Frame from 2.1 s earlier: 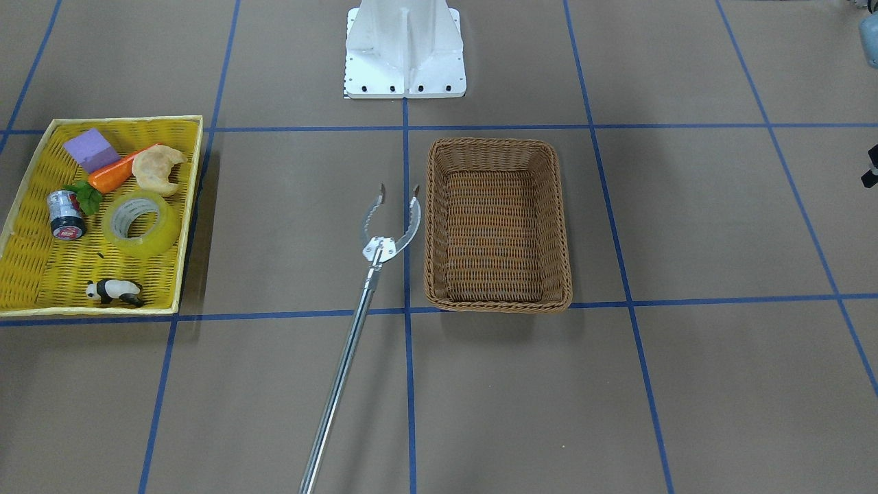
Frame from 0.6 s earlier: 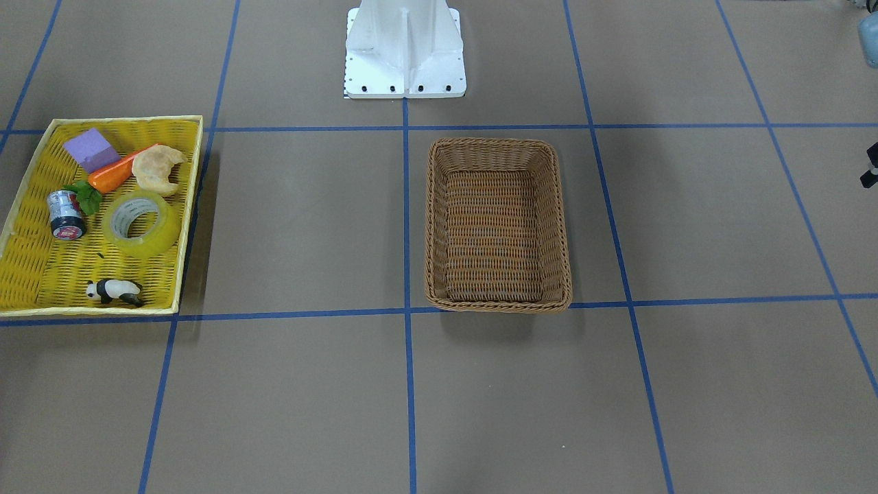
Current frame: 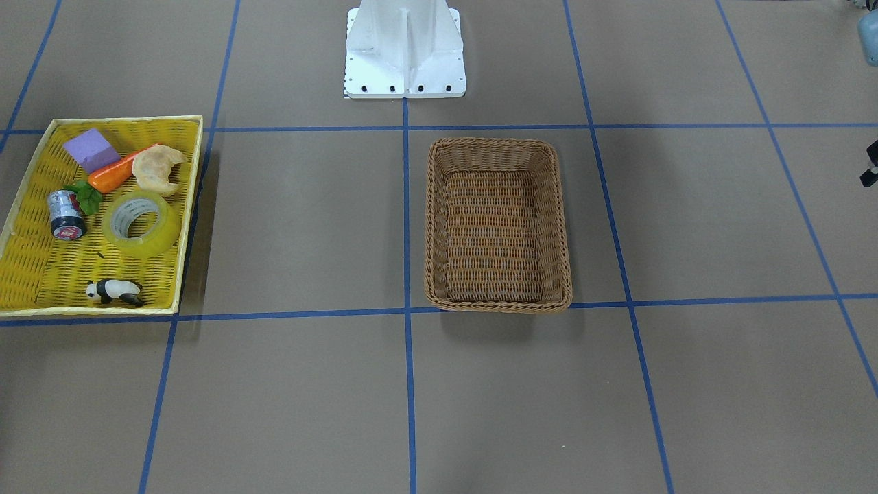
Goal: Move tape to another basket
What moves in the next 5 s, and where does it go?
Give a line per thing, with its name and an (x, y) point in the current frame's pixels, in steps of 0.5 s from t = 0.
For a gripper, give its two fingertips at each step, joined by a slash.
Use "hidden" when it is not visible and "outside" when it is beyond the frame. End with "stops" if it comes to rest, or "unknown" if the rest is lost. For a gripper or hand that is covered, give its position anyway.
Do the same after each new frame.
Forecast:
yellow tape roll: (141, 222) (141, 222) (141, 222) (141, 222) (140, 222) (137, 219) (133, 217) (142, 208) (165, 192) (187, 176) (209, 160)
robot's left gripper: outside outside outside outside outside outside outside outside/(875, 183) outside/(834, 188) (776, 212)/(736, 198) (662, 190)/(631, 173)
robot's right gripper: outside outside (8, 231)/outside (94, 220)/(41, 247) (127, 219)/(80, 245) (138, 224)/(99, 246) (130, 229)/(120, 235) (103, 225)/(93, 232) (137, 208)/(128, 215) (189, 184)/(182, 193) (225, 167)/(219, 177)

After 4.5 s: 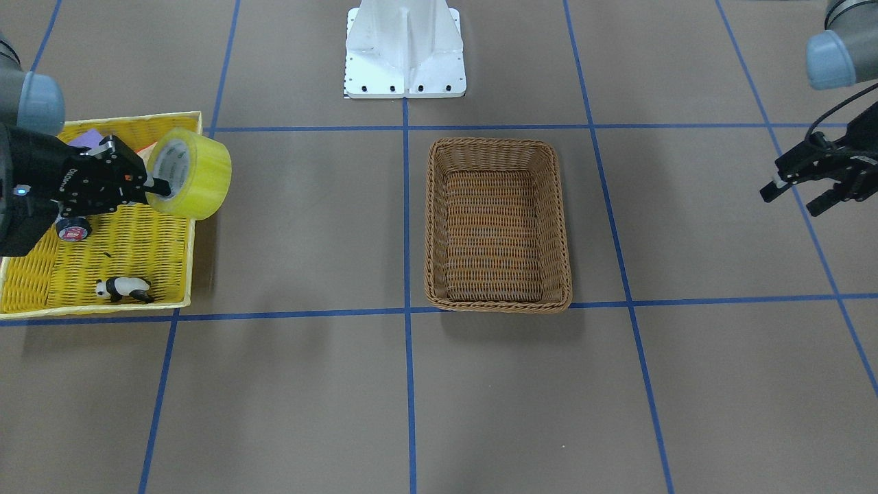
yellow tape roll: (189, 174) (211, 158) (232, 143) (254, 127) (253, 118) (249, 111) (245, 103) (249, 99) (255, 96) (261, 93) (266, 91)
robot's left gripper: (767, 211)/(727, 197) (652, 189)/(623, 172) (525, 161)/(507, 136) (429, 117)/(417, 79) (368, 77)/(357, 35) (311, 65)/(299, 19) (292, 68)/(282, 19) (294, 76)/(291, 23) (286, 82)/(287, 27) (277, 73)/(279, 16) (273, 75)/(275, 23)
robot's right gripper: (194, 182)/(186, 191) (227, 166)/(220, 176) (241, 158)/(235, 168) (241, 145)/(236, 155) (238, 131)/(234, 141) (238, 126)/(236, 136) (238, 122)/(238, 132) (236, 120)/(237, 129) (246, 115)/(247, 124) (257, 116)/(258, 125) (262, 111)/(262, 120)

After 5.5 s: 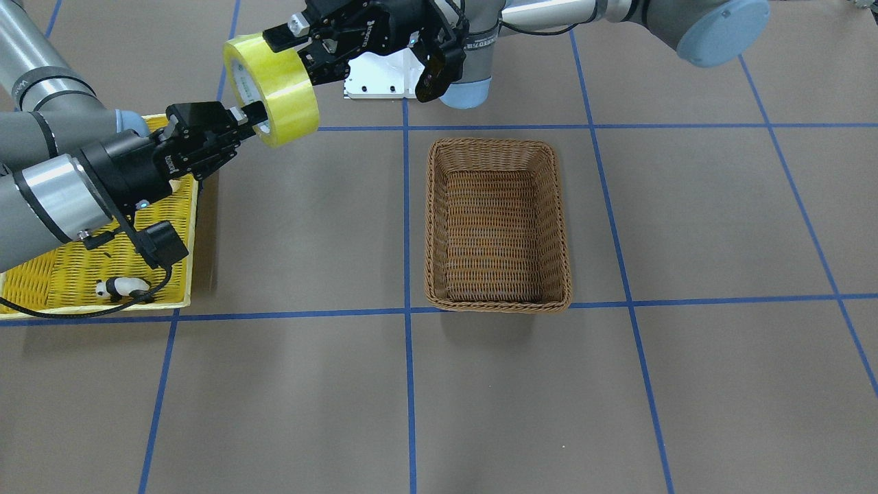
yellow tape roll: (272, 89) (270, 86) (291, 95) (328, 111) (365, 127) (392, 162) (412, 192) (455, 189) (498, 186) (517, 190) (512, 204)
robot's left gripper: (267, 71)/(267, 36) (264, 63)/(264, 48) (266, 60)/(266, 46) (313, 50)/(314, 36) (363, 99)/(363, 88) (383, 146)/(379, 136) (399, 178)/(391, 171) (432, 166)/(422, 162) (486, 173)/(474, 173) (502, 192)/(490, 193) (493, 208)/(482, 210)
robot's right gripper: (267, 107)/(267, 116) (269, 108)/(269, 120) (263, 97)/(264, 129) (249, 96)/(252, 133) (221, 111)/(217, 157) (203, 158)/(191, 192) (184, 190)/(165, 223) (171, 198)/(150, 231) (162, 206)/(137, 239) (141, 217)/(109, 247) (110, 227)/(68, 251)

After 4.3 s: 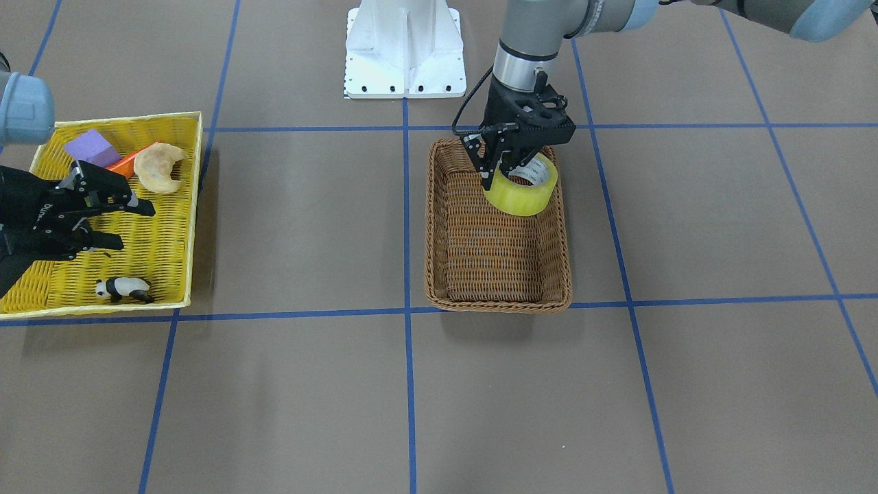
yellow tape roll: (520, 184) (514, 197) (509, 210) (504, 220) stops
robot's left gripper: (503, 183)/(491, 184) (496, 201)/(485, 203) (492, 212)/(482, 214) (488, 223)/(478, 225) (500, 217)/(472, 222) (603, 178)/(548, 179) (806, 190)/(739, 185) outside outside outside outside
robot's right gripper: (154, 211)/(125, 243) (126, 224)/(89, 252) (91, 226)/(42, 249) (74, 225)/(13, 248) (73, 225)/(12, 247) (68, 226)/(8, 246) outside outside outside stops

